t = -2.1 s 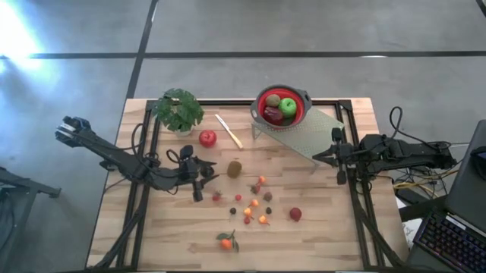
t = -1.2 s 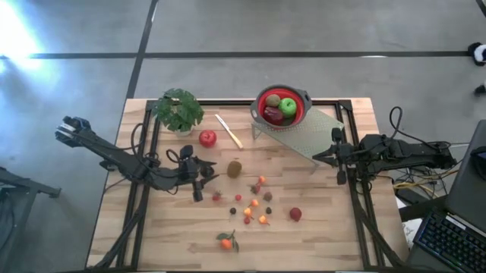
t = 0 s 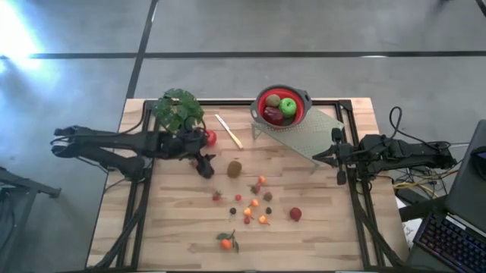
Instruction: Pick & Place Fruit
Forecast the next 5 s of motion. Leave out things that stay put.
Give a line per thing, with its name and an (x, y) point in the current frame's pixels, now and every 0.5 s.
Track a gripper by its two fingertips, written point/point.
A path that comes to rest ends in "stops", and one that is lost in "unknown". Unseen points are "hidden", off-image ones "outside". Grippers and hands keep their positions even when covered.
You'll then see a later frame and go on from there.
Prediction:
robot's left gripper: (208, 141)/(216, 154) (206, 134)/(213, 146) (210, 128)/(216, 141) (208, 126)/(214, 141) (205, 123)/(211, 137) (204, 125)/(209, 139) (205, 127)/(209, 141) (207, 130)/(211, 144) (206, 129)/(211, 143) stops

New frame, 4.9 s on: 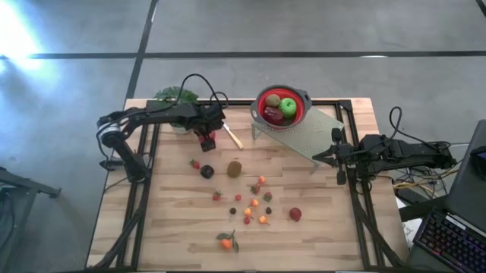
red pomegranate: (207, 137) (208, 137) (209, 137) (209, 135) (214, 125) (235, 108) (257, 98) (268, 98) (269, 100) stops
robot's left gripper: (205, 125)/(210, 141) (207, 125)/(213, 141) (207, 126)/(213, 142) (204, 128)/(209, 142) (213, 117)/(219, 132) (238, 93)/(243, 110) (258, 88)/(262, 106) (267, 87)/(272, 106) stops

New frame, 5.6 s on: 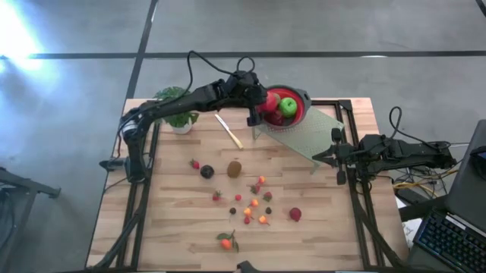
robot's left gripper: (267, 90)/(269, 111) (267, 89)/(269, 110) (268, 91)/(270, 112) (266, 94)/(268, 115) (270, 95)/(271, 116) (267, 95)/(266, 117) (231, 113)/(232, 132) (218, 126)/(221, 146) (213, 137)/(216, 155) (211, 140)/(215, 157) (209, 141)/(212, 159)

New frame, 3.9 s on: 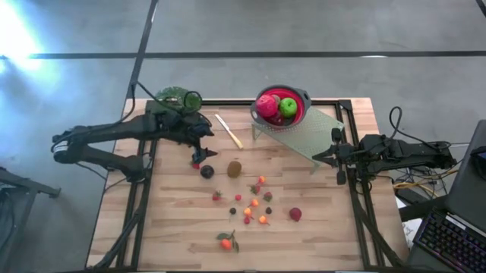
robot's left gripper: (214, 135)/(217, 153) (211, 139)/(215, 157) (210, 141)/(214, 158) (203, 147)/(205, 165) (204, 146)/(206, 164) (206, 147)/(207, 165) (205, 148)/(206, 166) (204, 156)/(204, 174) (206, 159)/(205, 177) (207, 160)/(206, 178) (211, 163)/(209, 181)
robot's right gripper: (312, 158)/(312, 158) (312, 158)/(312, 158) (311, 159)/(311, 159) (309, 160)/(309, 160) (309, 160)/(309, 160) (308, 160)/(308, 160) (305, 161)/(305, 155) (305, 171)/(304, 161) (303, 180)/(300, 169) stops

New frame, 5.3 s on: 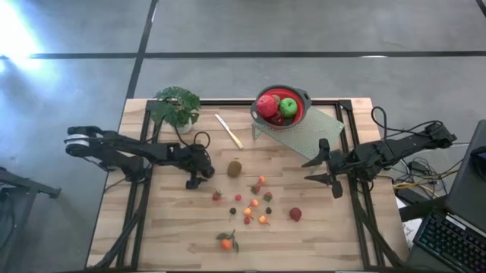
dark plum: (207, 171) (209, 171) (219, 168) (234, 165) (236, 164) (238, 163) (239, 162) (240, 162) (241, 161) (251, 149) (275, 122)
robot's left gripper: (209, 164)/(207, 179) (211, 164)/(209, 178) (221, 163)/(220, 176) (236, 161)/(236, 173) (242, 158)/(242, 167) (243, 160)/(241, 169) (243, 163)/(239, 172) stops
robot's right gripper: (304, 178)/(302, 168) (304, 178)/(302, 167) (303, 178)/(301, 169) (282, 175)/(282, 160) (259, 176)/(260, 156) (241, 175)/(243, 156) (237, 168)/(239, 148) (234, 165)/(236, 150) (235, 165)/(237, 151) (250, 161)/(251, 147) (278, 131)/(283, 117)

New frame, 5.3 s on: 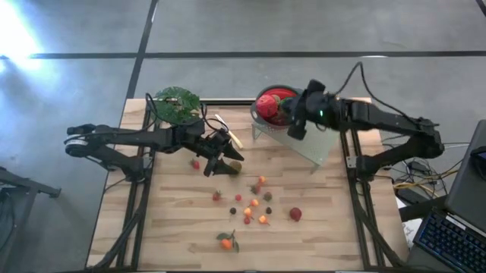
dark plum: (289, 105) (288, 96) (285, 94) (284, 94) stops
robot's left gripper: (244, 160)/(239, 173) (243, 160)/(239, 173) (242, 162)/(238, 174) (242, 161)/(238, 173) (242, 161)/(238, 173) (242, 162)/(236, 176) (236, 158)/(234, 176) (229, 154)/(232, 174) (226, 158)/(237, 172) (227, 164)/(240, 175) (226, 165)/(239, 176)
robot's right gripper: (285, 111)/(291, 98) (284, 99)/(289, 87) (280, 100)/(286, 88) (280, 101)/(286, 87) (283, 102)/(290, 84) (289, 100)/(301, 84) (292, 121)/(299, 103) (299, 127)/(309, 109) (299, 128)/(310, 109) (299, 128)/(310, 110) (300, 131)/(309, 113)

